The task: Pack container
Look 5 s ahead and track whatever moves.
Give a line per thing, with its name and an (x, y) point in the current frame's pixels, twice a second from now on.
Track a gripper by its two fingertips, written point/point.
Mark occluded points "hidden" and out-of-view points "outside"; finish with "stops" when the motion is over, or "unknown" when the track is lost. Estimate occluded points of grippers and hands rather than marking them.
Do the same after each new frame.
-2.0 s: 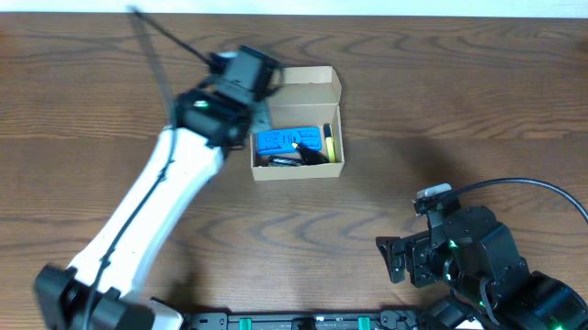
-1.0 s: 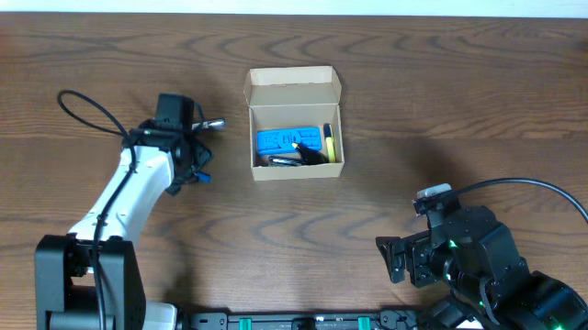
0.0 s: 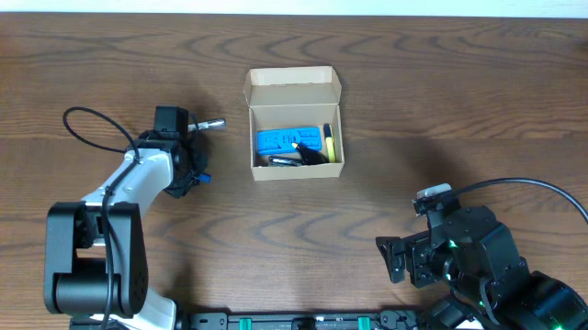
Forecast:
marker with blue cap: (183, 171) (187, 158) (208, 140) (275, 105) hidden hidden (283, 162) stops
robot's left gripper: (185, 181)/(195, 169) (190, 184)/(191, 183) (219, 124)/(221, 124) (269, 109)/(270, 110) (282, 134)/(282, 136) (280, 153)/(280, 157) (284, 127)/(288, 150) (214, 56)/(237, 80) (181, 82)/(203, 105) (192, 112)/(208, 131) (198, 125)/(206, 135)

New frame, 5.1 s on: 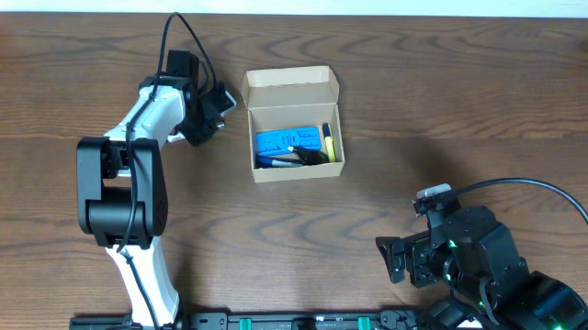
white marker with black cap: (196, 132) (196, 134) hidden hidden hidden (289, 152) stops
robot's left gripper: (199, 127)/(205, 133) (199, 127)/(200, 128) (270, 87)/(271, 89) (293, 132)/(293, 134) (297, 134)/(297, 141) (288, 127)/(293, 148) (245, 135)/(253, 141) (198, 110)/(199, 111) (219, 77)/(220, 77) (222, 90)/(222, 90) (241, 95)/(242, 95)
robot's right gripper: (378, 240)/(427, 224) (378, 240)/(427, 224) (378, 240)/(427, 224) (378, 240)/(427, 224) (378, 240)/(427, 224) (378, 240)/(427, 224) (378, 240)/(426, 224) (378, 240)/(427, 224) (364, 209)/(413, 191) (375, 134)/(375, 134) (358, 110)/(358, 110)

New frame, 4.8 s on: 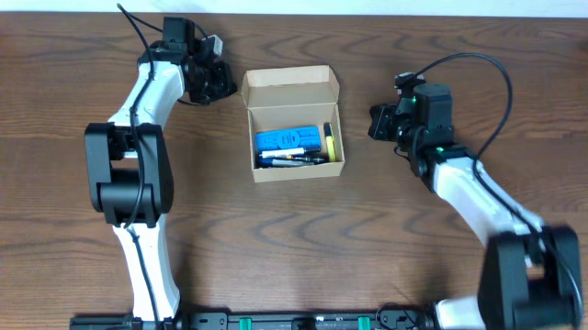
cardboard box with hinged lid: (294, 125) (295, 120) (295, 121) (295, 128) (295, 136) (295, 140) stops
robot's left gripper: (236, 89)/(236, 88) (248, 94)/(248, 93) (259, 87)/(259, 86) (258, 69)/(258, 69) (255, 69)/(256, 69) (281, 130)/(281, 131) (282, 160)/(283, 160) (273, 151)/(274, 151) (241, 218)/(242, 219) (209, 251)/(241, 271) (204, 249)/(245, 273)
robot's right gripper: (371, 109)/(371, 109) (340, 103)/(340, 103) (330, 87)/(330, 87) (330, 73)/(330, 73) (326, 75)/(326, 75) (326, 132)/(326, 132) (335, 153)/(335, 153) (341, 146)/(341, 146) (374, 195)/(374, 195) (380, 259)/(413, 242) (378, 265)/(416, 251)

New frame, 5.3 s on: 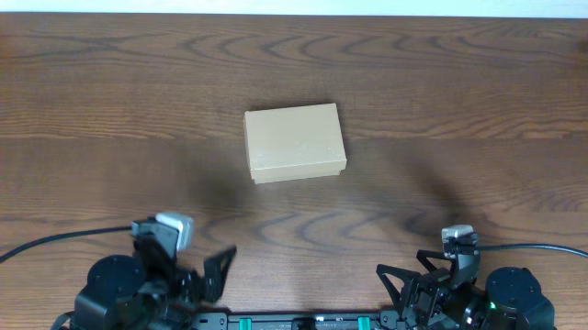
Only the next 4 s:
robot's left gripper: (190, 228)/(235, 247) (160, 199)/(208, 204) stops
robot's right gripper: (379, 267)/(416, 254) (379, 267)/(416, 254) (379, 267)/(416, 254) (378, 267)/(416, 254) (382, 249)/(423, 236) (356, 235)/(395, 214) stops

